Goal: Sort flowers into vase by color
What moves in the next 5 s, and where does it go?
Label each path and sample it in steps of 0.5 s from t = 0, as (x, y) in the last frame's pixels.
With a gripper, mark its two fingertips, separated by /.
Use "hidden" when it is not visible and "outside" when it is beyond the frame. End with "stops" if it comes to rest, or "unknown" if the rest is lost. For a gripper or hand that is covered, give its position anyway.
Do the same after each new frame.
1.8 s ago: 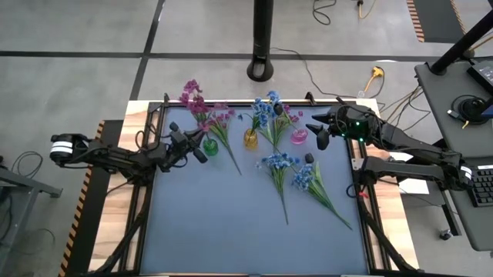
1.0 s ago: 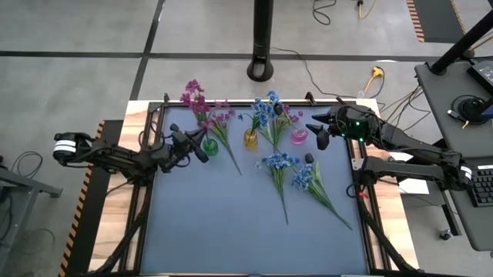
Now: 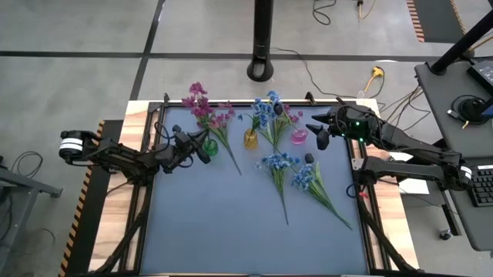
purple flower bunch: (200, 107) (202, 109) (203, 111) (211, 112) (221, 111) stops
robot's left gripper: (209, 130)/(209, 130) (208, 130)/(209, 131) (207, 130)/(209, 132) (206, 132)/(211, 137) (208, 137)/(213, 142) (208, 141)/(212, 148) (212, 148)/(215, 156) (209, 152)/(212, 161) stops
robot's right gripper: (306, 125)/(311, 117) (306, 125)/(311, 117) (306, 125)/(311, 118) (306, 125)/(311, 118) (308, 127)/(312, 120) (306, 136)/(308, 129) (304, 159)/(304, 152) (296, 178)/(298, 172) (292, 187)/(296, 181) (277, 187)/(281, 180) (262, 188)/(267, 181)

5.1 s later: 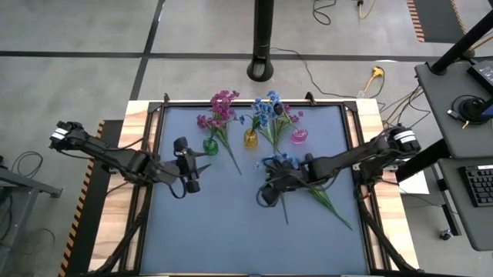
blue flower bunch: (279, 174) (279, 174) (279, 174) (278, 174) (276, 174) (272, 175) (261, 178) (240, 172) (247, 137) (256, 116) (258, 110)
robot's right gripper: (261, 189)/(266, 181) (266, 189)/(273, 183) (273, 185)/(283, 179) (274, 186)/(283, 181) (276, 186)/(280, 183) (276, 186)/(277, 185) (269, 187)/(269, 187) (241, 181)/(241, 181) (241, 149)/(241, 148) (249, 124)/(249, 124) (252, 114)/(252, 114)

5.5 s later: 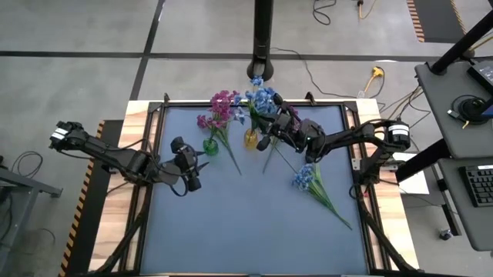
blue flower bunch: (257, 108) (256, 106) (255, 105) (254, 105) (253, 105) (253, 106) (253, 109) (251, 113) (250, 115) stops
robot's right gripper: (252, 113)/(252, 113) (252, 112)/(253, 112) (253, 109)/(253, 109) (250, 111)/(250, 111) (250, 112)/(250, 112) (249, 113)/(250, 112) (248, 116)/(250, 112) (247, 119)/(251, 113) (245, 123)/(251, 114) (249, 124)/(254, 115) (256, 125)/(261, 116)

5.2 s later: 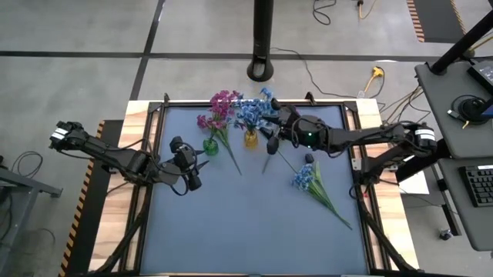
black rose: (316, 175) (316, 175) (316, 175) (316, 175) (316, 175) (317, 175) (318, 175) (318, 175) (319, 175) (317, 169) (313, 157)
robot's right gripper: (257, 126)/(262, 117) (259, 148)/(262, 139) (283, 163)/(288, 155) (308, 166)/(317, 161) (314, 166)/(323, 162) (312, 166)/(320, 162) (315, 160)/(324, 156) (319, 168)/(327, 165) (316, 170)/(320, 168) (318, 167)/(318, 167) (310, 151)/(310, 151)

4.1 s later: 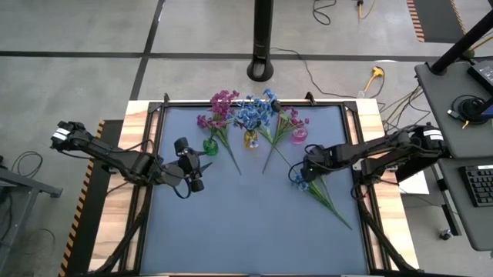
black rose: (319, 175) (316, 167) (312, 150) (310, 119) (312, 98) (312, 94) (313, 95) (312, 96) (312, 98) stops
robot's right gripper: (316, 169)/(319, 168) (318, 166)/(318, 166) (309, 144)/(309, 144) (302, 113)/(302, 113) (309, 93)/(309, 93) (310, 86)/(310, 86) (311, 91)/(311, 91) (310, 92)/(310, 92) (311, 95)/(311, 95) stops

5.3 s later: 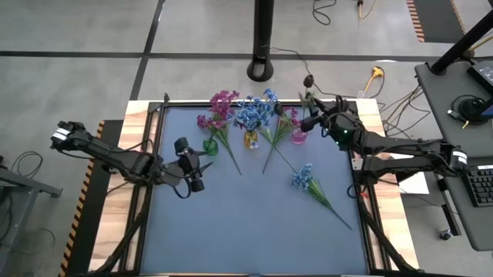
black rose: (307, 99) (282, 100) stops
robot's right gripper: (308, 101)/(313, 99) (307, 102)/(315, 98) (303, 109)/(310, 105) (297, 129)/(301, 124) (299, 115)/(305, 110) (288, 107)/(291, 101) (283, 108)/(286, 102) (289, 110)/(290, 105) (286, 116)/(288, 110) (284, 113)/(285, 109) (284, 112)/(285, 111)

